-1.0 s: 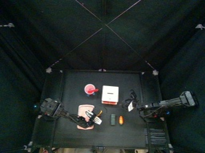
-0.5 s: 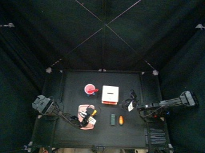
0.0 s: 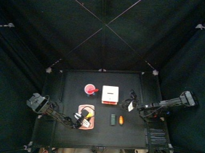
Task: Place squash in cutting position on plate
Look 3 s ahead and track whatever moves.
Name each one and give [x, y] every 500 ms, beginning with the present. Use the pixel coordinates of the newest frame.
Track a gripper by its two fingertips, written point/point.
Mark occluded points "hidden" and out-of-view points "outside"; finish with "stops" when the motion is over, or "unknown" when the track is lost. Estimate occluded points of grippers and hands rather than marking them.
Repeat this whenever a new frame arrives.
robot's left gripper: [87, 115]/[92, 119] [86, 118]/[89, 124] [87, 117]/[88, 123] [87, 114]/[87, 121] stops

